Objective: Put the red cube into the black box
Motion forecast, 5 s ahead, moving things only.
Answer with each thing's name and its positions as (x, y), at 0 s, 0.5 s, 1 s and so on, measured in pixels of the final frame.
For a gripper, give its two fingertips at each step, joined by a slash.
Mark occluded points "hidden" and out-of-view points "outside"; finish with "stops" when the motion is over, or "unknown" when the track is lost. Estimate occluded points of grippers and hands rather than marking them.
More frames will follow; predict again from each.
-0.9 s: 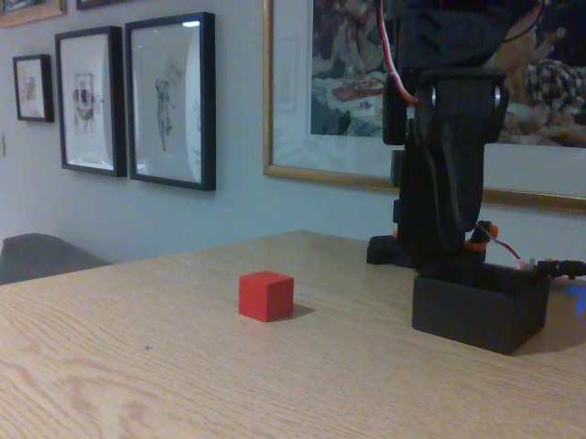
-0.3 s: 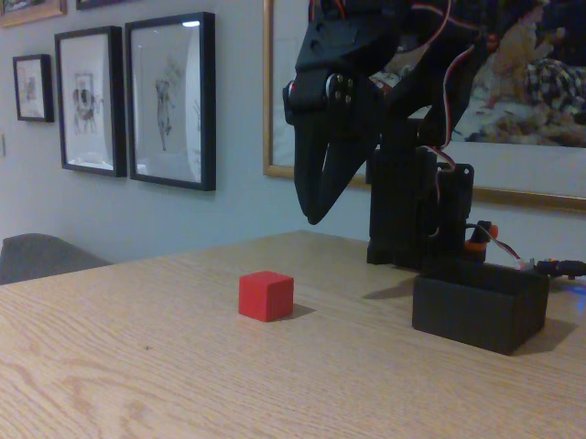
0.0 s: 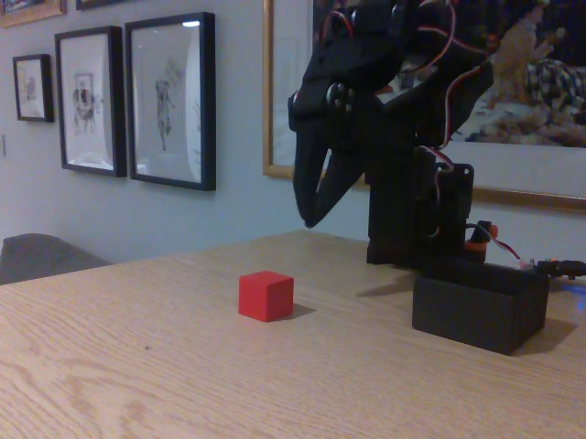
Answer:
red cube: (266, 295) (266, 295) (266, 295) (266, 295) (266, 295) (266, 295) (274, 293) (284, 260) (318, 206) (374, 176) (430, 181)
black robot gripper: (308, 225)/(310, 225) (311, 234)/(314, 235) (291, 233)/(307, 240) (271, 244)/(302, 252) (254, 271)/(304, 272) (246, 294)/(300, 288) (259, 303)/(294, 292) (271, 269)/(302, 260) (310, 214)/(328, 209) (374, 186)/(375, 182) (441, 192)/(426, 187)

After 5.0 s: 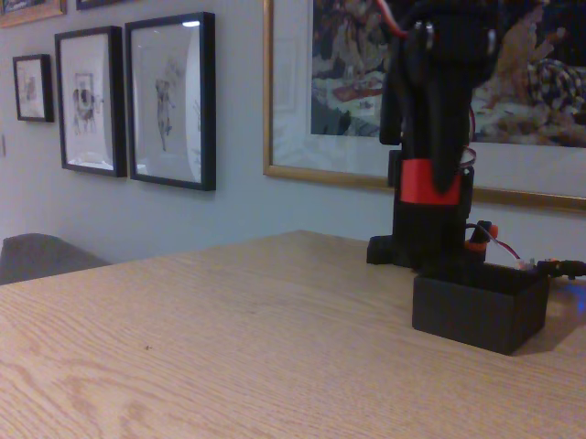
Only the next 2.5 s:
red cube: (430, 181) (473, 215) (479, 237) (484, 260) (475, 258) (491, 294)
black robot gripper: (441, 192)/(426, 187) (494, 229)/(461, 221) (500, 252)/(465, 242) (506, 274)/(469, 262) (495, 272)/(460, 262) (522, 255)/(465, 246)

